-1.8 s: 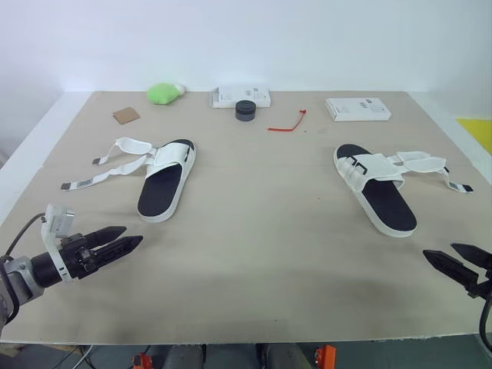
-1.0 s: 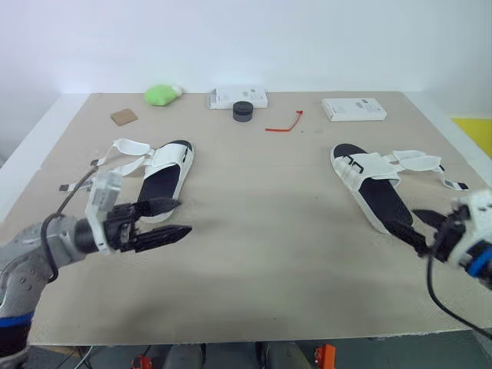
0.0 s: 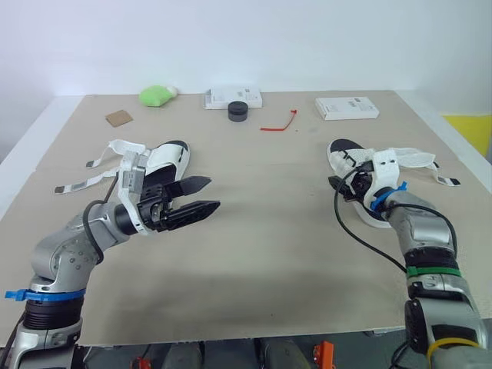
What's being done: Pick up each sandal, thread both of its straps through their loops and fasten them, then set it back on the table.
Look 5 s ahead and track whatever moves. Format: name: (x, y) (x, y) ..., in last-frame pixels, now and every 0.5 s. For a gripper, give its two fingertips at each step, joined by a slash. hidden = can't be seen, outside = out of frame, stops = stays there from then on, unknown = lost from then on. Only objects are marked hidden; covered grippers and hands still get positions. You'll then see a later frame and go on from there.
white and black sandal: (373, 180) (372, 175) (368, 171) (278, 214) (269, 234) (271, 235) (273, 230) (273, 219) (272, 214) stops
left gripper: (221, 203)/(211, 180) (221, 201)/(211, 180) (219, 200)/(210, 180) (183, 217)/(178, 194) (187, 253)/(181, 222) (202, 258)/(200, 223) (213, 260)/(213, 222) (218, 257)/(217, 221) (220, 242)/(219, 208) (225, 226)/(224, 204) (228, 222)/(227, 212)
right gripper: (328, 178)/(355, 167) (333, 169)/(351, 158) (334, 164)/(346, 152) (278, 233)/(284, 224) (272, 260)/(279, 249) (274, 262)/(281, 251) (275, 257)/(281, 246) (273, 243)/(280, 233) (271, 238)/(278, 228) stops

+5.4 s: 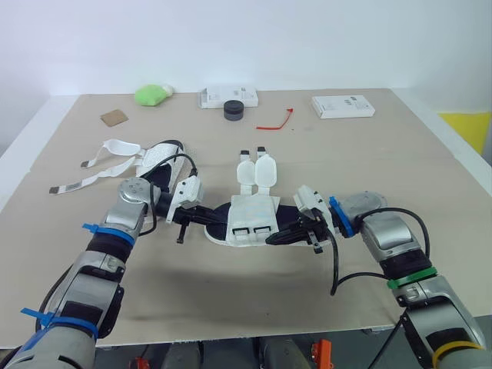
white and black sandal: (268, 216) (268, 216) (269, 218) (271, 220) (272, 221) (273, 221) (275, 221) (277, 221) (278, 220) (276, 226) (272, 232)
left gripper: (228, 222)/(226, 218) (228, 225)/(227, 221) (230, 226)/(229, 221) (232, 226)/(231, 221) (233, 226)/(232, 222) (234, 229)/(233, 224) (236, 229)/(236, 224) (238, 226)/(237, 221) (240, 223)/(239, 219) (238, 222)/(237, 218) (234, 227)/(233, 222)
right gripper: (265, 241)/(273, 231) (264, 242)/(273, 233) (264, 244)/(273, 234) (264, 245)/(272, 236) (266, 245)/(273, 236) (268, 244)/(276, 235) (271, 244)/(278, 235) (272, 243)/(279, 235) (273, 242)/(280, 234) (271, 249)/(279, 239) (269, 256)/(277, 246)

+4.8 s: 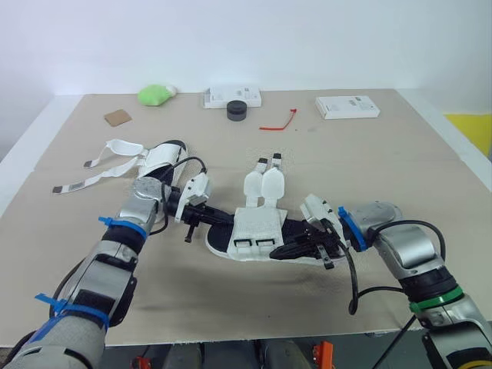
white and black sandal: (273, 231) (271, 232) (271, 232) (271, 232) (272, 233) (274, 234) (274, 234) (283, 236) stops
left gripper: (234, 222)/(234, 218) (233, 233)/(233, 229) (232, 237)/(231, 232) (232, 241)/(231, 237) (233, 243)/(233, 239) (235, 244)/(234, 240) (235, 244)/(234, 240) (243, 245)/(242, 241) stops
right gripper: (269, 255)/(278, 245) (269, 257)/(277, 247) (268, 255)/(276, 245) (269, 257)/(277, 247) (269, 258)/(277, 248) (283, 261)/(288, 240) (307, 197)/(313, 175) (277, 184)/(282, 183) (263, 174)/(270, 175) (263, 181)/(266, 179) (268, 192)/(270, 188)

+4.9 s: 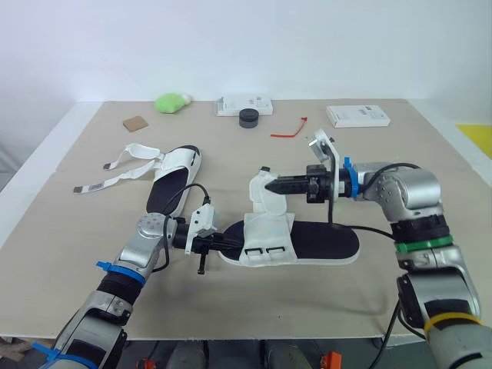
white and black sandal: (284, 237) (287, 241) (290, 245) stops
right gripper: (264, 187)/(267, 185) (283, 212)/(281, 200) (301, 238)/(296, 215) (298, 208)/(299, 195) (287, 191)/(293, 185) (281, 221)/(283, 205) (291, 219)/(292, 201) (294, 189)/(300, 182) (287, 211)/(294, 202) (280, 212)/(285, 206) (280, 211)/(284, 205)

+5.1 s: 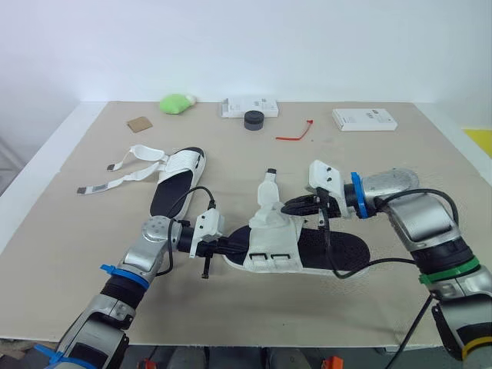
right gripper: (281, 211)/(284, 204) (284, 214)/(286, 196) (286, 217)/(288, 190) (284, 219)/(288, 191) (282, 211)/(289, 184) (278, 205)/(281, 198) (281, 204)/(283, 200) (271, 191)/(271, 186) (285, 198)/(292, 168) (277, 210)/(284, 182) (273, 208)/(278, 189)

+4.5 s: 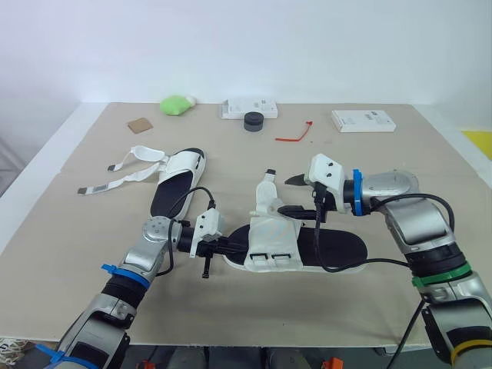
right gripper: (277, 210)/(284, 182) (273, 208)/(278, 189) (270, 207)/(272, 196) (272, 197)/(272, 191) (282, 175)/(281, 167) (290, 168)/(287, 159) (291, 219)/(286, 211) (299, 269)/(293, 255) (339, 310)/(331, 267) (333, 281)/(333, 244) (321, 295)/(323, 265)

